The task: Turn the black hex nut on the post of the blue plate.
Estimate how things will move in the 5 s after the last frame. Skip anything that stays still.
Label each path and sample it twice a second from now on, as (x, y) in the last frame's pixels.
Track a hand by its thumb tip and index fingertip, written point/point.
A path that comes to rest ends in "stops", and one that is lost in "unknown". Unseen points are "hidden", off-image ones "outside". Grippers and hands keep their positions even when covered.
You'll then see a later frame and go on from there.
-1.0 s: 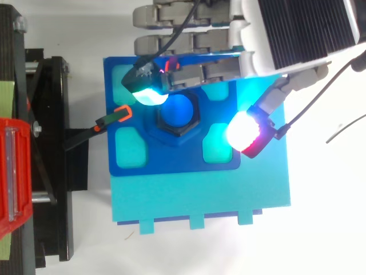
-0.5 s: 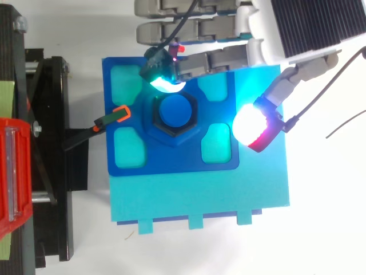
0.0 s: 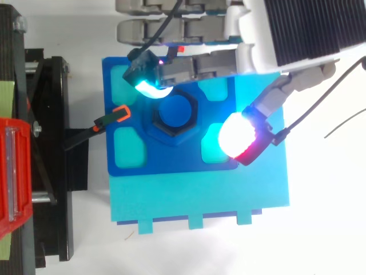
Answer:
five-fingered robot hand: (233, 141)/(146, 85) (216, 191)/(131, 132) (205, 217)/(122, 156) (203, 205)/(124, 145) (201, 194)/(125, 134) (203, 193)/(127, 134) (205, 196)/(129, 136) (208, 174)/(129, 131) (210, 152)/(128, 127) (204, 153)/(125, 129) (201, 149)/(132, 127)

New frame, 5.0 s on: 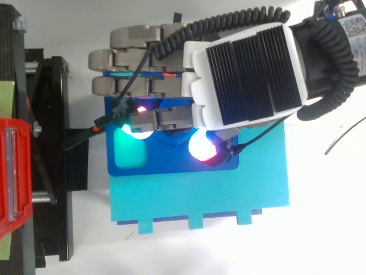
five-fingered robot hand: (201, 149)/(132, 127) (198, 148)/(133, 126) (197, 147)/(133, 126) (200, 148)/(133, 126) (208, 154)/(133, 130) (222, 168)/(132, 139) (266, 184)/(171, 142) (325, 202)/(236, 137) (340, 208)/(250, 136) (344, 213)/(251, 136) (348, 217)/(253, 135)

